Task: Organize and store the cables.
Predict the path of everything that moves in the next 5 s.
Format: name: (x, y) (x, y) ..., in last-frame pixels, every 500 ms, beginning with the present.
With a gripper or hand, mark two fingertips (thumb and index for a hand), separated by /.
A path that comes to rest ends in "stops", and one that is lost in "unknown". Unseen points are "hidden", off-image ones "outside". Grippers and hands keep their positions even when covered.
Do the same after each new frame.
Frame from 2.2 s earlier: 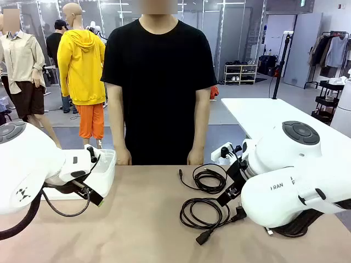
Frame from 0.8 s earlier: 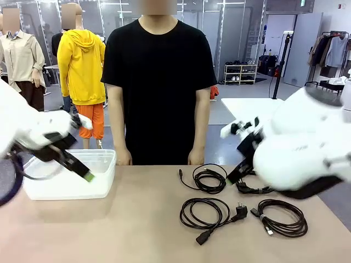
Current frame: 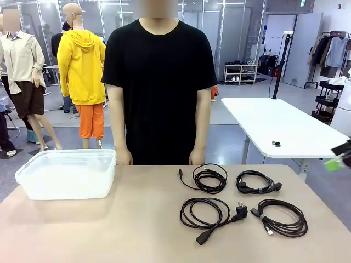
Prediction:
black power cord with long loose ends: (211, 218) (211, 218) (211, 218) (210, 216) (206, 197) (196, 121) (193, 113) (186, 111) (189, 108) (198, 106) (210, 104)
hand on the left: (132, 165)/(128, 170) (134, 164)/(131, 169) (135, 163)/(132, 167) (135, 158)/(133, 161) (139, 152)/(139, 156) (154, 150)/(155, 156) (178, 117)/(182, 129) (184, 108)/(185, 118) (186, 107)/(188, 114) (198, 106)/(200, 112) (214, 105)/(215, 109)
hand on the right: (190, 164)/(194, 168) (194, 162)/(197, 165) (207, 171)/(211, 180) (213, 208)/(224, 219) (212, 196)/(218, 205) (209, 119)/(208, 128) (202, 112)/(200, 119) (192, 106)/(190, 114) (193, 100)/(191, 110) (203, 100)/(201, 108) (217, 99)/(215, 105)
robot's right gripper: (337, 155)/(331, 167) outside outside outside outside outside outside/(346, 173) (309, 156)/(309, 174) (289, 163)/(294, 181) (269, 173)/(274, 190) (262, 176)/(267, 192)

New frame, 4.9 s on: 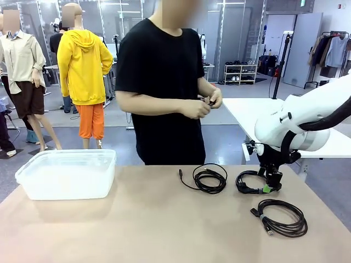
black power cord with long loose ends: (206, 104) (229, 103) (237, 107) (232, 105) (232, 107) (234, 108) (231, 111) (229, 113) (217, 116) (201, 119) (193, 119)
tightly coiled black power cord: (257, 183) (257, 183) (257, 183) (258, 181) (256, 166) (253, 148) (218, 177) (183, 205) (169, 222) (168, 229) (168, 229)
hand on the left: (208, 105)/(210, 110) (237, 102)/(235, 108) (255, 113)/(252, 119) (269, 135)/(271, 140) (259, 125)/(262, 130) (243, 107)/(245, 112) (237, 106)/(238, 111) (231, 106)/(231, 111) (217, 107)/(216, 112) (199, 109)/(197, 114) (191, 110)/(185, 113)
hand on the right: (212, 100)/(210, 106) (236, 96)/(237, 104) (239, 97)/(241, 104) outside outside (241, 99)/(241, 106) (235, 100)/(237, 105) (229, 101)/(234, 104) (216, 103)/(221, 108) (200, 107)/(205, 113) (191, 107)/(196, 112)
robot's right gripper: (262, 176)/(267, 191) (259, 181)/(264, 196) (260, 188)/(261, 192) (260, 189)/(261, 192) (260, 178)/(261, 181) (255, 156)/(255, 159) (202, 174)/(200, 178) (171, 214)/(170, 219) (165, 236)/(163, 241) (169, 226)/(161, 250) (187, 211)/(176, 234)

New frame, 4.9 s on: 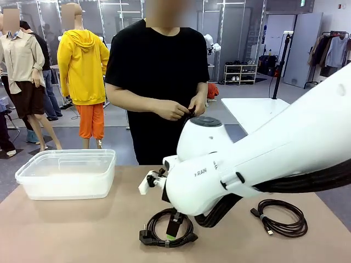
black power cord with long loose ends: (192, 121) (195, 115) (198, 112) (202, 110) (204, 108) (206, 106) (208, 104) (209, 100) (206, 101) (203, 102) (203, 102)
hand on the left: (189, 111)/(184, 114) (196, 105)/(190, 109) (200, 103)/(195, 109) (203, 101)/(200, 109) (207, 100)/(206, 105) (210, 98)/(212, 100) (213, 96)/(218, 95) (214, 93)/(217, 97) (212, 95)/(214, 98) (209, 98)/(211, 101) (210, 96)/(210, 100)
hand on the right: (190, 108)/(195, 113) (197, 102)/(201, 108) (201, 100)/(205, 105) (205, 98)/(208, 103) (210, 96)/(211, 102) (215, 95)/(214, 101) (220, 93)/(217, 101) (218, 92)/(217, 98) (216, 95)/(213, 101) (212, 95)/(209, 104) (211, 94)/(210, 101)
robot's left gripper: outside outside outside outside outside (18, 179)/(18, 162) (81, 207)/(84, 181) (92, 215)/(95, 189) (92, 215)/(96, 188) (142, 244)/(143, 216) (167, 243)/(165, 218)
robot's right gripper: (180, 215)/(170, 238) (235, 193)/(228, 213) (312, 175)/(314, 193) outside outside stops

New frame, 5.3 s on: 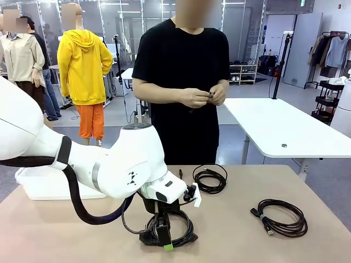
black power cord with long loose ends: (202, 102) (203, 102) (204, 102) (204, 102) (206, 102) (207, 102) (211, 103) (217, 105) (224, 110) (229, 118) (226, 139)
tightly coiled black power cord: (168, 229) (168, 230) (168, 232) (161, 221) (144, 191) (128, 162) (75, 152) (50, 152) (52, 156) (56, 159) (58, 164)
hand on the left: (210, 95)/(209, 99) (210, 97)/(209, 101) (211, 98)/(209, 103) (212, 98)/(210, 103) (213, 95)/(212, 99) (214, 93)/(213, 96) (216, 98)/(216, 103) (221, 98)/(222, 107) (226, 106)/(228, 113) (225, 116)/(226, 123) (217, 132)/(213, 140)
hand on the right: (211, 93)/(211, 100) (211, 94)/(211, 100) (211, 95)/(211, 100) (212, 95)/(212, 100) (213, 94)/(213, 99) (215, 93)/(213, 99) (216, 95)/(217, 99) (223, 100)/(223, 104) (229, 107)/(230, 114) (235, 116)/(238, 124) (235, 125)/(240, 131)
robot's left gripper: (170, 247)/(168, 223) (170, 257)/(169, 233) (169, 250)/(169, 246) (167, 251)/(167, 246) (156, 213)/(157, 209) (123, 179)/(125, 175) (71, 167)/(74, 163) (44, 166)/(47, 163) (50, 170)/(52, 167) (54, 171)/(55, 168) (55, 175)/(58, 171)

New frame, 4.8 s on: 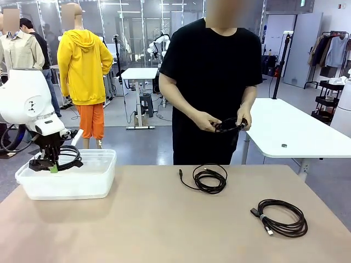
black power cord with long loose ends: (229, 127) (222, 157) (215, 188) (209, 219) (207, 221) (206, 222) (204, 224) (202, 226) stops
tightly coiled black power cord: (57, 159) (60, 171) (62, 182) stops
hand on the left: (221, 122)/(218, 130) (212, 147)/(207, 155) (202, 173)/(196, 180) (195, 207)/(183, 211) (197, 199)/(194, 204) (206, 190)/(217, 191) (207, 172)/(214, 173) (208, 153)/(210, 156) (205, 155)/(209, 158) (198, 171)/(210, 174) (206, 177)/(203, 184)
hand on the right: (238, 123)/(244, 129) (231, 127)/(233, 134) (225, 130)/(223, 138) (225, 132)/(222, 139) (228, 139)/(224, 144) (229, 149)/(225, 152) (225, 152)/(224, 155) (222, 155)/(224, 158) (227, 156)/(228, 161) (236, 158)/(235, 162) (245, 148)/(242, 153)
robot's left gripper: (55, 172)/(56, 169) (51, 179)/(59, 166) (52, 174)/(60, 160) (51, 174)/(59, 160) (52, 174)/(60, 160) (52, 174)/(60, 160) (51, 160)/(58, 145) (48, 149)/(51, 137) (19, 183)/(24, 165) (2, 205)/(11, 183) (1, 203)/(10, 181)

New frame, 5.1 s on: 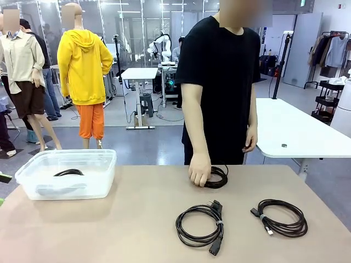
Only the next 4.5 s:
thin black coiled cable: (212, 175) (210, 168) (208, 159) (212, 124) (199, 118) (189, 111) (197, 109) (203, 110) (209, 108) (211, 104)
hand on the left: (208, 178)/(202, 186) (203, 169)/(197, 176) (200, 153)/(196, 161) (199, 124)/(199, 132) (192, 113)/(191, 124) (182, 106)/(185, 117) (190, 105)/(194, 115) (197, 106)/(202, 113) (205, 105)/(210, 111) (208, 104)/(213, 108)
hand on the right: (246, 146)/(243, 151) (244, 144)/(240, 150) (236, 146)/(233, 152) (211, 120)/(200, 132) (205, 109)/(199, 114) (193, 103)/(194, 113) (203, 102)/(202, 112) (209, 107)/(207, 113) (215, 103)/(214, 110) (212, 101)/(216, 106)
robot's right gripper: outside outside outside (330, 179)/(325, 189) (282, 191)/(267, 200) (254, 204)/(231, 212) (254, 203)/(231, 211) (256, 206)/(232, 213) (251, 222)/(223, 225) (239, 227)/(212, 227)

